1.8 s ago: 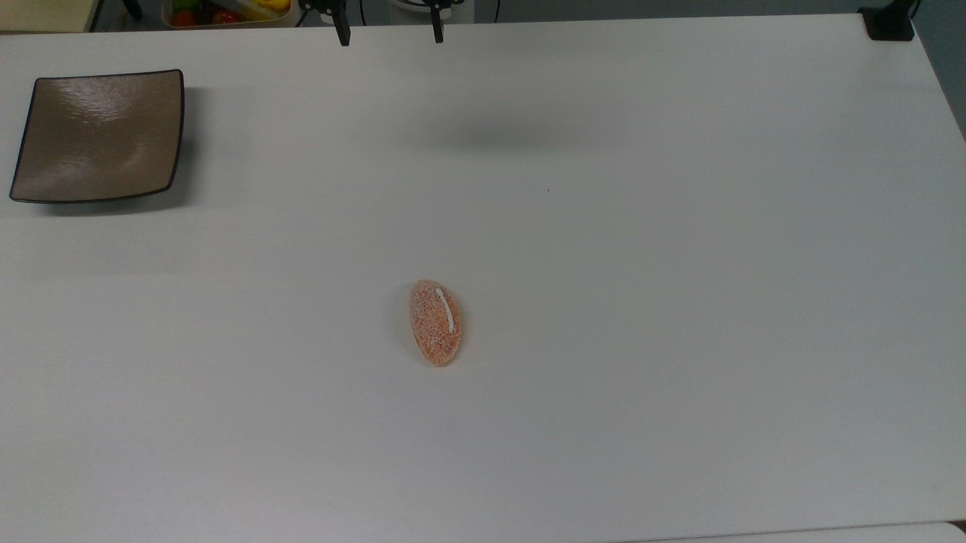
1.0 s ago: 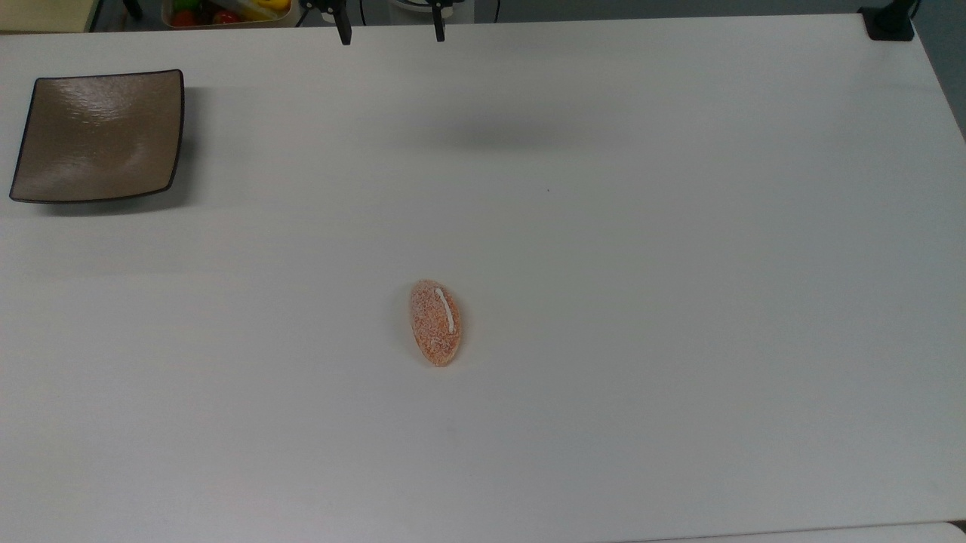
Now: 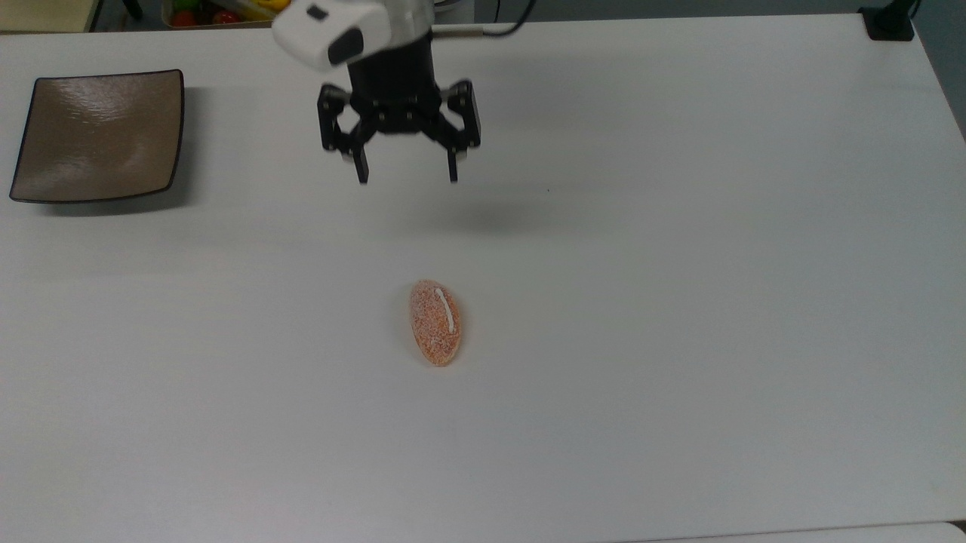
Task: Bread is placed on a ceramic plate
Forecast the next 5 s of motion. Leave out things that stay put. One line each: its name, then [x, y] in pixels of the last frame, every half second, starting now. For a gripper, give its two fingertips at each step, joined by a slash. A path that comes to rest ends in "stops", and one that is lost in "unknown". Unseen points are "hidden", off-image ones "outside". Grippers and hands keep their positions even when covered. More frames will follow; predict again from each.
oval bread roll: [435, 321] [435, 321] [435, 321] [435, 321] [435, 321] [434, 323] [434, 325] [434, 317] [423, 256] [406, 143] [336, 63]
gripper: [368, 179]/[450, 178] [377, 245]/[455, 244] [395, 286]/[467, 283] [399, 306]/[469, 303] [399, 315]/[466, 312] [397, 322]/[461, 318] [418, 326]/[449, 323] [426, 326]/[442, 325] [412, 266]/[431, 266] [395, 139]/[416, 139] [331, 65]/[352, 66]

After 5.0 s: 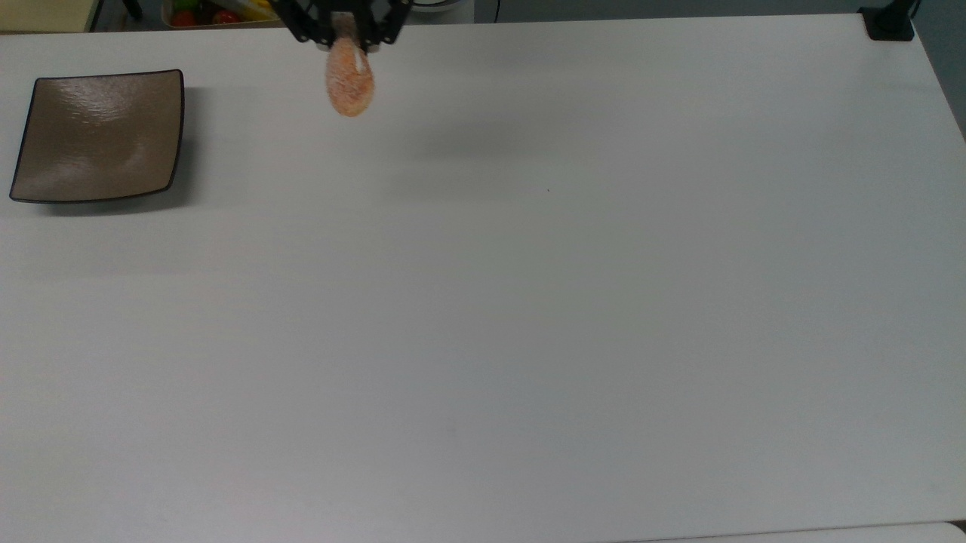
oval bread roll: [349, 65] [207, 40] [115, 44] [100, 91] [90, 132] [103, 144] [112, 143] stops
gripper: [339, 68]/[360, 68] [202, 44]/[222, 42] [113, 46]/[133, 44] [90, 108]/[109, 108] [90, 135]/[111, 135] [80, 141]/[130, 141] [51, 122]/[122, 124] [32, 80]/[113, 88] [104, 2]/[184, 17] outside [354, 6]/[439, 8]

